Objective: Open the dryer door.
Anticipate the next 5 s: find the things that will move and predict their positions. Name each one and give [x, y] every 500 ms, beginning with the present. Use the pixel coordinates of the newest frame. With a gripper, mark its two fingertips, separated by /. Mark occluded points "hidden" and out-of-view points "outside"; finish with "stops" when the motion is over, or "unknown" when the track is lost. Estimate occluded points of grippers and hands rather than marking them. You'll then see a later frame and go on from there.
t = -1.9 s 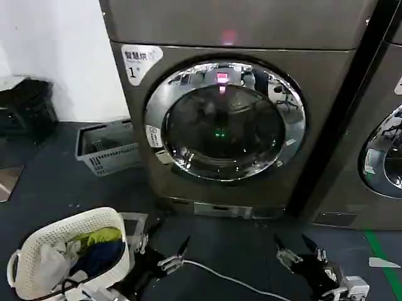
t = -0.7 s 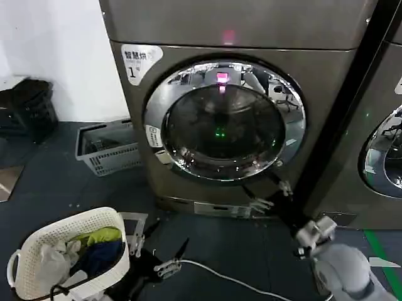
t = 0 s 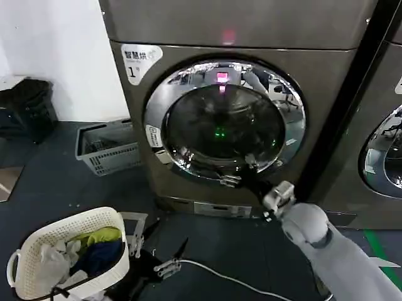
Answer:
round chrome-rimmed dryer door: [225, 121] [225, 121] [225, 121] [225, 121] [224, 123] [223, 125] [223, 129] [222, 142] [226, 157] [234, 169] [240, 176]
left gripper: [159, 219]/[188, 237] [158, 219]/[187, 237] [158, 219]/[187, 236] [158, 219]/[186, 236] [152, 218]/[181, 234] [147, 217]/[176, 233] [137, 214]/[166, 229] [113, 203]/[142, 216] [104, 191]/[132, 206] [107, 179]/[133, 195] [146, 170]/[167, 190]
right gripper: [213, 170]/[234, 149] [191, 161]/[211, 138] [172, 155]/[193, 134] [159, 154]/[178, 132] [155, 160]/[172, 135] [150, 167]/[166, 137] [150, 179]/[162, 146] [167, 213]/[167, 175] [191, 242]/[178, 196] [210, 262]/[190, 218] outside

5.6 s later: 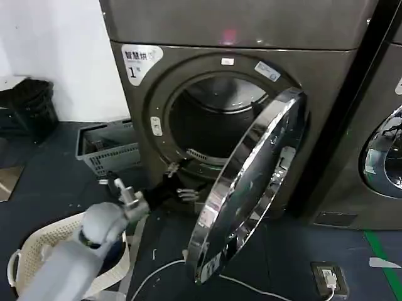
round chrome-rimmed dryer door: [247, 184] [291, 189] [334, 193] [371, 193] [383, 171] stops
left gripper: [193, 159]/[209, 184] [237, 165]/[252, 194] [280, 172]/[295, 203] [318, 177]/[333, 211] [334, 178]/[351, 208] [334, 183]/[349, 214] [344, 195]/[356, 231] [278, 212]/[291, 248] [190, 202]/[197, 233] [140, 207]/[137, 224] [106, 217]/[95, 224]

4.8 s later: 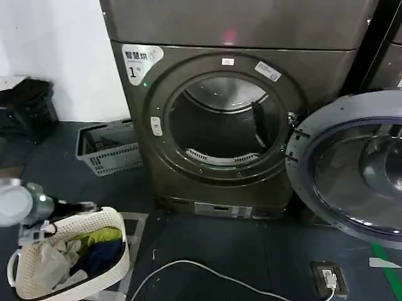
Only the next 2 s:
left gripper: [109, 211]/[100, 218] [101, 226]/[87, 234] [92, 241]/[73, 250] [89, 248]/[68, 256] [89, 249]/[68, 258]

